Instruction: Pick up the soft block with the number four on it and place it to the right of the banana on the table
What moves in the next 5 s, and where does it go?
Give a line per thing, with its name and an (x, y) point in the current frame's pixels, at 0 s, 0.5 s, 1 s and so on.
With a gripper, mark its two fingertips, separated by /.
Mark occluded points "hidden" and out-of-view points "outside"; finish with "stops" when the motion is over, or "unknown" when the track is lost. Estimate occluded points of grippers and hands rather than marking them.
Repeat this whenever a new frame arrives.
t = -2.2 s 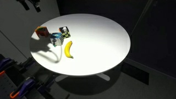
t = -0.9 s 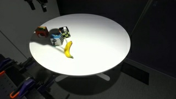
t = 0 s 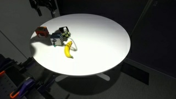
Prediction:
gripper: (53, 18)/(41, 16) (53, 19)/(41, 17) (58, 24)/(47, 22) (58, 31)/(48, 30) (58, 36)/(47, 34) (59, 36)/(48, 35) (60, 38)/(50, 37) (60, 40)/(51, 39) (58, 40)/(54, 40) (57, 38)/(55, 38) (57, 37)/(55, 37)

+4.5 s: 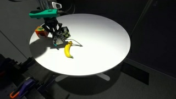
blue soft block with number four: (58, 38) (57, 38) (56, 38) (57, 38) (62, 40) (68, 44) (70, 49) (73, 54) (74, 56) (76, 57) (77, 58)
gripper: (57, 38)/(55, 38) (57, 37)/(55, 37) (58, 37)/(56, 37) (60, 36)/(58, 37) (64, 38)/(63, 39) (70, 41)/(68, 42) (74, 46)/(72, 47) (76, 52)/(74, 53) (77, 54)/(73, 56) (81, 50)/(70, 55) (80, 48)/(68, 53)

